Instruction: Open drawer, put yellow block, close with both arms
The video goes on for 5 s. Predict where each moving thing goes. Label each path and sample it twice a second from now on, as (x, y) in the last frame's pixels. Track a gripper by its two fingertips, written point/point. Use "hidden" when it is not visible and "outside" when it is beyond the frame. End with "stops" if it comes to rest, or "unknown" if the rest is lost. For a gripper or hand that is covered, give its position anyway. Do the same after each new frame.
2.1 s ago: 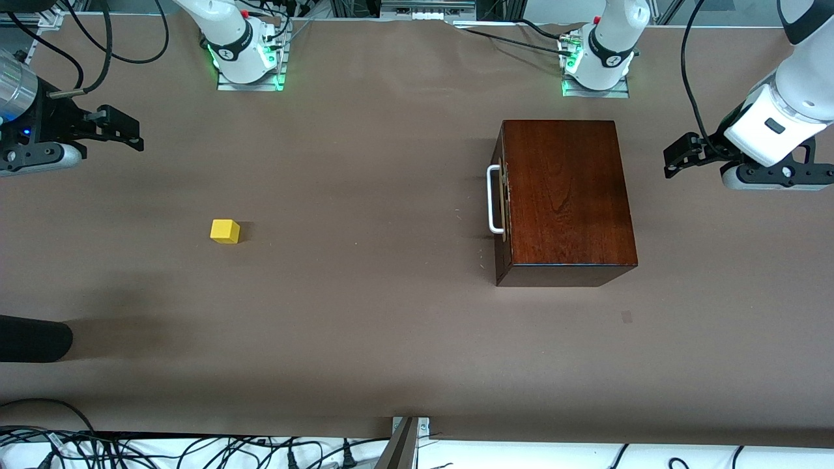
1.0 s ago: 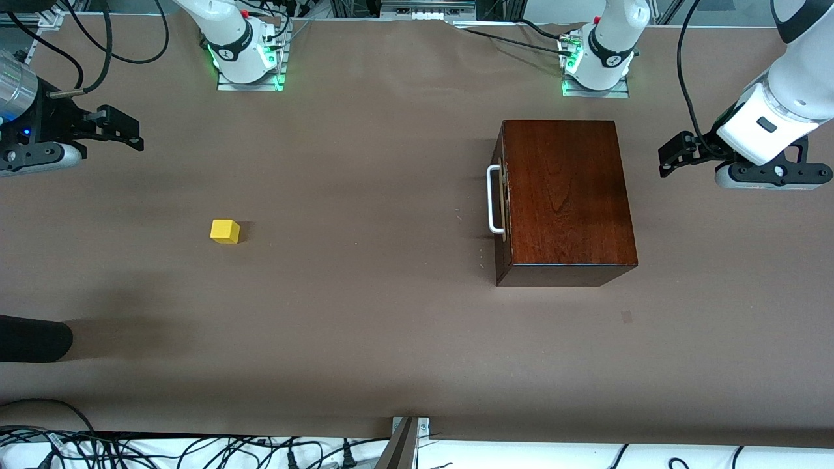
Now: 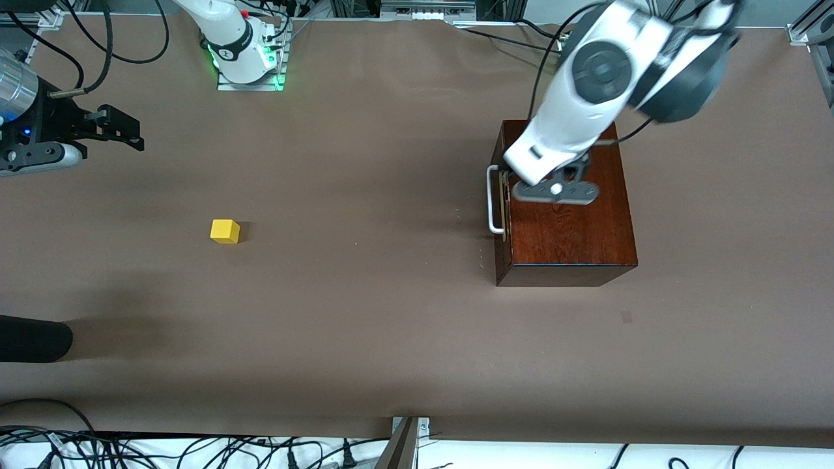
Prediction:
wooden drawer with white handle: (554, 201) (554, 201) (554, 201) (547, 201) (540, 201) (534, 201) (510, 201) stops
robot's left gripper: (512, 173)/(558, 175) (466, 185)/(506, 188) (456, 187)/(494, 191) (458, 196)/(495, 197) (454, 199)/(490, 198) (439, 201)/(474, 198) (409, 200)/(444, 199) (405, 203)/(442, 202) (438, 200)/(481, 196) (538, 190)/(589, 191) (640, 186)/(693, 194)
robot's right gripper: (88, 153)/(140, 146) (88, 153)/(140, 146) (88, 153)/(140, 146) (88, 153)/(140, 146) (88, 153)/(140, 146) (83, 154)/(136, 147) (81, 156)/(134, 149) (100, 180)/(150, 172) (129, 199)/(175, 192) (158, 214)/(200, 206) (184, 228)/(222, 222)

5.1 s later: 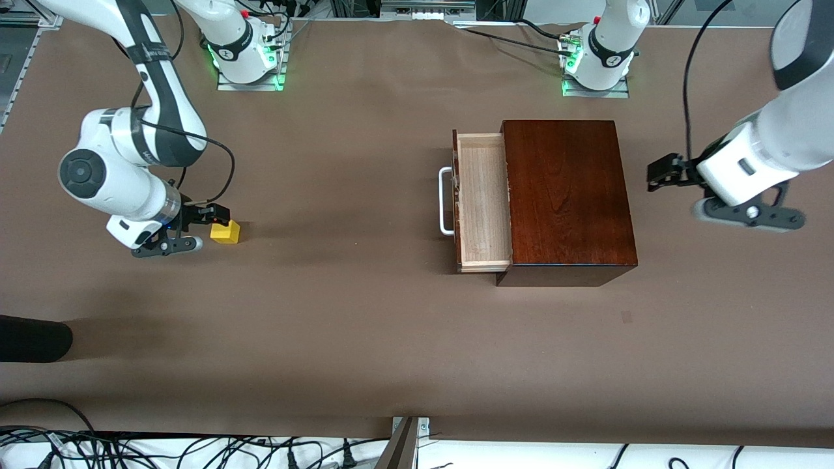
yellow block: (225, 231) (225, 231) (225, 231) (225, 231) (225, 231) (225, 231) (225, 231) (228, 232) (251, 228) (313, 209) (387, 185)
robot's left gripper: (651, 185)/(704, 193) (642, 157)/(694, 166) (658, 160)/(711, 166) (664, 158)/(717, 163) (664, 158)/(716, 164) (665, 159)/(718, 164) (664, 160)/(717, 165) (664, 160)/(717, 165) (664, 160)/(717, 166) (660, 165)/(713, 171) (659, 164)/(712, 171)
robot's right gripper: (187, 228)/(224, 223) (193, 228)/(228, 224) (194, 233)/(228, 231) (194, 234)/(228, 231) (195, 232)/(228, 231) (197, 230)/(230, 229) (202, 234)/(234, 233) (212, 236)/(232, 235) (235, 233)/(255, 229) (303, 212)/(324, 201) (381, 191)/(397, 174)

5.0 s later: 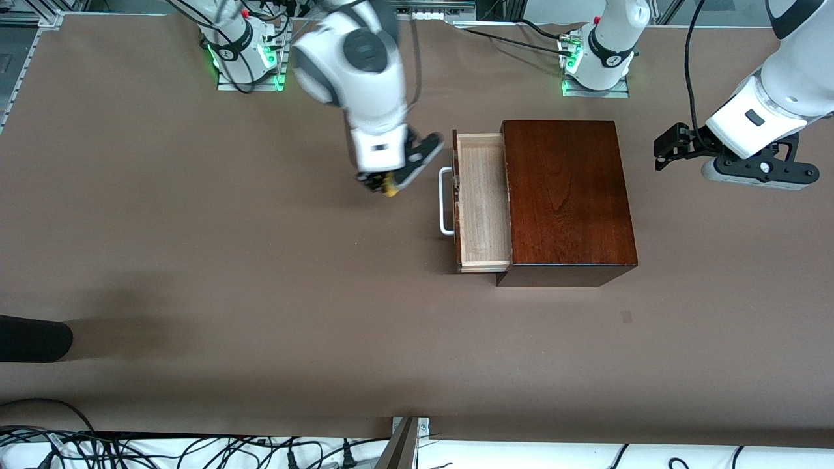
yellow block: (388, 185) (456, 160) (476, 155) (477, 163) (475, 174) (473, 184) stops
robot's left gripper: (659, 164)/(712, 171) (659, 164)/(713, 171) (659, 162)/(712, 169) (658, 162)/(712, 168) (659, 161)/(712, 168) (659, 161)/(712, 168) (659, 161)/(712, 168) (658, 160)/(711, 167) (621, 140)/(674, 152) (508, 133)/(548, 158) (430, 174)/(461, 203)
robot's right gripper: (382, 190)/(398, 174) (457, 172)/(465, 152) (477, 164)/(479, 146) (477, 179)/(477, 161) (474, 190)/(472, 171) (473, 201)/(471, 173) (467, 191)/(467, 158) (395, 222)/(410, 185) (264, 234)/(303, 195) (140, 197)/(190, 168) (67, 167)/(119, 146)

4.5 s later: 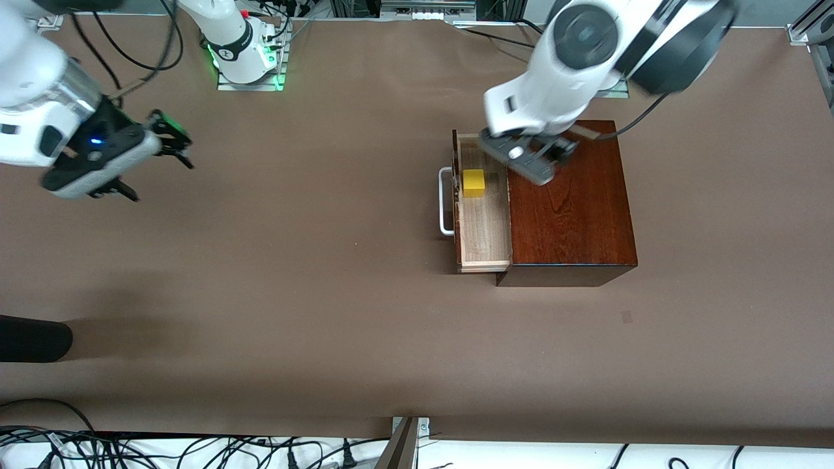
yellow block: (473, 182) (473, 182) (473, 182) (479, 183) (487, 183) (495, 184) hidden hidden hidden hidden hidden
wooden drawer with white handle: (507, 201) (507, 201) (507, 201) (513, 201) (521, 201) (529, 201) (547, 201) stops
robot's left gripper: (508, 133)/(547, 158) (430, 174)/(460, 203) (418, 165)/(423, 200) (439, 179)/(437, 214) (450, 179)/(446, 214) (471, 179)/(470, 214) (492, 184)/(494, 220) (499, 185)/(502, 221) (499, 185)/(505, 221) (527, 177)/(552, 211) (597, 189)/(643, 221)
robot's right gripper: (140, 197)/(190, 168) (66, 167)/(119, 146) (76, 163)/(129, 149) (78, 166)/(131, 152) (76, 166)/(130, 152) (79, 168)/(132, 153) (84, 168)/(136, 154) stops

